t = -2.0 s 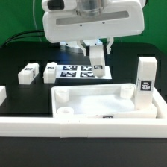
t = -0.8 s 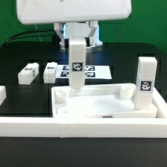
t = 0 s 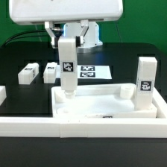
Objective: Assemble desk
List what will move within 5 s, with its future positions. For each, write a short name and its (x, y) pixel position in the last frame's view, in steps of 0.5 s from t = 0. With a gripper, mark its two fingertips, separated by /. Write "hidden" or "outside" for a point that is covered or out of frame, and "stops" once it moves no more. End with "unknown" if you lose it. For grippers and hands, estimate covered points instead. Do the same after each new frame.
white desk leg: (68, 67) (66, 70) (64, 73) (65, 78) (64, 81) (63, 82) (64, 82) (64, 82) (63, 82) (60, 81) (60, 82)
white desk leg: (146, 83) (146, 83) (146, 83) (146, 83) (145, 84) (145, 84) (145, 84) (145, 84) (144, 85) (142, 85) (142, 85)
gripper: (60, 46)/(75, 45) (58, 48)/(74, 48) (56, 52)/(72, 52) (57, 56)/(73, 56) (56, 61)/(72, 61) (56, 63)/(72, 63) (56, 62)/(72, 63) (58, 62)/(73, 63) (53, 62)/(69, 62) (52, 62)/(68, 62) (44, 57)/(79, 58)

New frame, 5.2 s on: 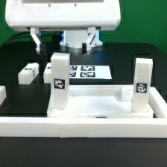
white desk leg: (60, 82) (60, 82) (60, 82) (60, 82) (60, 82) (60, 82) (60, 82) (60, 82) (62, 82) (65, 82) (68, 83)
white desk top: (100, 103) (100, 103) (100, 103) (100, 103) (100, 103) (100, 103) (100, 103) (100, 103) (102, 102) (104, 101) (104, 101)
white desk leg: (142, 85) (142, 85) (142, 85) (142, 85) (142, 85) (142, 85) (142, 85) (142, 85) (145, 84) (148, 83) (148, 82)
gripper: (45, 53)/(81, 53) (46, 50)/(82, 49) (40, 50)/(77, 49) (46, 53)/(82, 50) (38, 53)/(74, 50) (37, 60)/(74, 60) (47, 63)/(71, 63) (51, 63)/(67, 63) (54, 63)/(68, 64) (60, 63)/(70, 65) (66, 62)/(69, 66)

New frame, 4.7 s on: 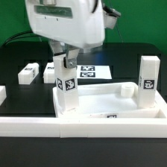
gripper: (61, 62)/(68, 66) (69, 62)/(69, 66) (69, 61)/(71, 67) (63, 63)/(82, 70) (56, 65)/(87, 68) (52, 68)/(87, 67) (58, 68)/(78, 68) (60, 68)/(76, 68) (58, 67)/(71, 69) (66, 66)/(71, 70) (66, 65)/(72, 72)

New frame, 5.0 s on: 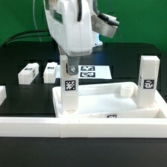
gripper: (66, 65)/(72, 72) (56, 68)/(82, 73) (52, 70)/(86, 71) (50, 73)/(85, 70) (60, 72)/(76, 71) (61, 72)/(76, 72) (61, 71)/(73, 73) (61, 70)/(67, 74) (60, 69)/(70, 75) (59, 69)/(86, 75) (53, 70)/(87, 72)

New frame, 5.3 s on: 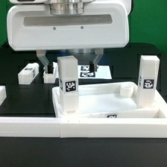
gripper: (53, 72)/(88, 71) (51, 74)/(84, 69) (60, 73)/(75, 71) (61, 72)/(76, 72) (64, 71)/(74, 74) (69, 71)/(73, 76) (67, 69)/(83, 79) (61, 71)/(89, 77) (55, 72)/(89, 74) (53, 74)/(86, 72) (62, 74)/(77, 73)

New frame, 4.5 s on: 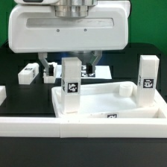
gripper: (53, 74)/(86, 72) (62, 74)/(77, 73) (62, 73)/(77, 74) (63, 72)/(74, 76) (65, 71)/(71, 77) (61, 69)/(84, 77) (54, 71)/(86, 75) (51, 74)/(86, 73) (54, 75)/(84, 72) (61, 74)/(77, 73) (62, 73)/(76, 75)

